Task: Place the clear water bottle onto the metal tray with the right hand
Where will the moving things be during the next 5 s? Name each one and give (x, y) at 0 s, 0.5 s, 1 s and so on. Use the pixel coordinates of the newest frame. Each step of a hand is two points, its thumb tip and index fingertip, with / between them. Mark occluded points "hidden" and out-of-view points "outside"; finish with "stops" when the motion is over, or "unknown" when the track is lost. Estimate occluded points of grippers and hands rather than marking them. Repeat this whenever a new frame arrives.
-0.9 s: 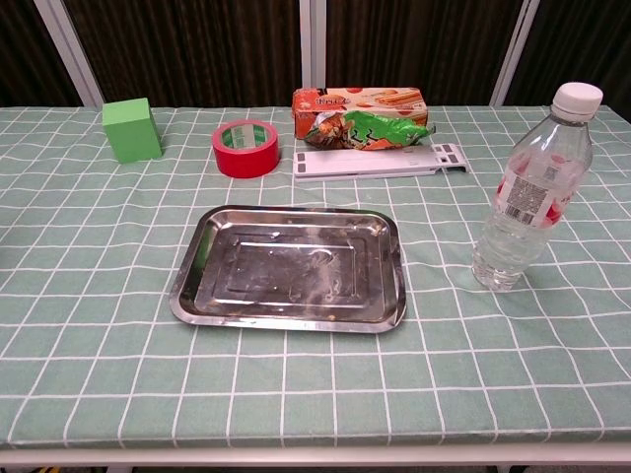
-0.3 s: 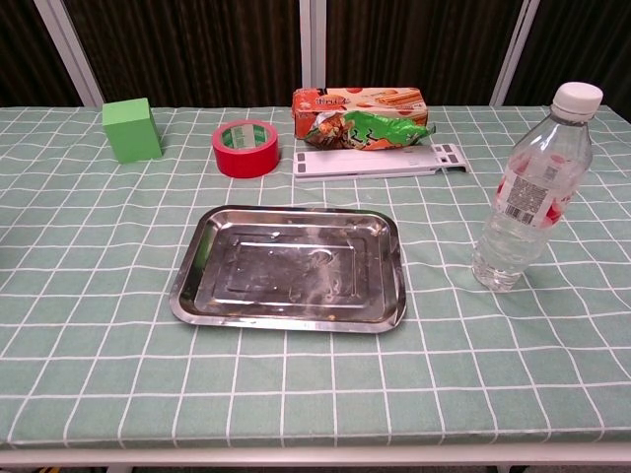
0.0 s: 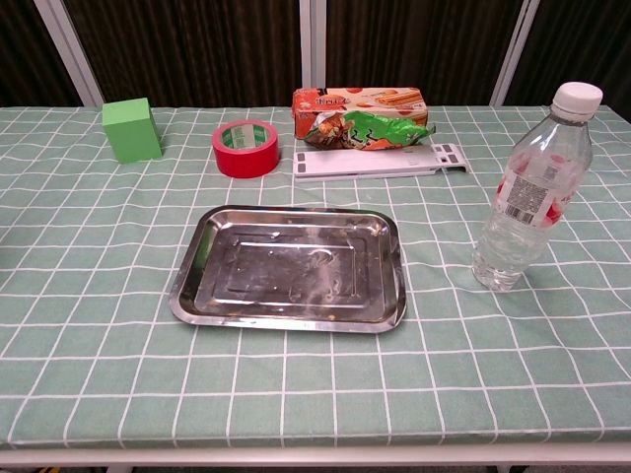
clear water bottle: (533, 193) (533, 193) (533, 193) (533, 193) (538, 195) (552, 147) (499, 112) (472, 97) (504, 64) (505, 61) (494, 84)
right robot hand: outside (629, 271)/(619, 170) (570, 237)/(576, 132) (516, 231)/(515, 132) (510, 208)/(503, 166) (525, 152)/(516, 128) (468, 108)/(467, 90) (436, 91)/(441, 72) (466, 54)/(472, 36) (465, 54)/(474, 35) (453, 81)/(464, 59)

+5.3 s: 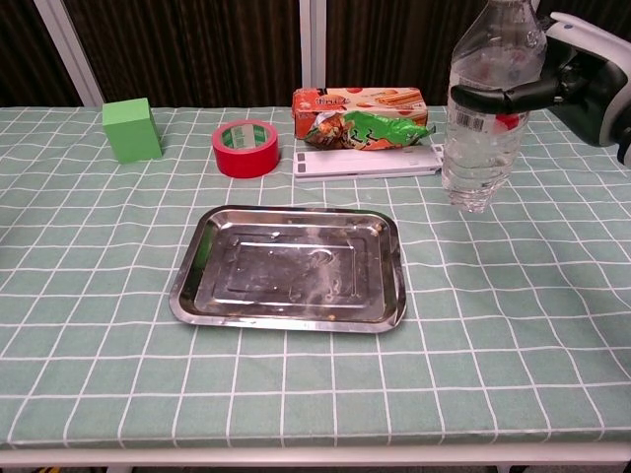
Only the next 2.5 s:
clear water bottle: (493, 95) (363, 91) (318, 166) (312, 189) (326, 193) (328, 192)
right robot hand: (452, 93)/(463, 69) (321, 82)/(335, 63) (281, 160)/(290, 131) (274, 188)/(280, 149) (315, 221)/(302, 133) (470, 217)/(439, 106)

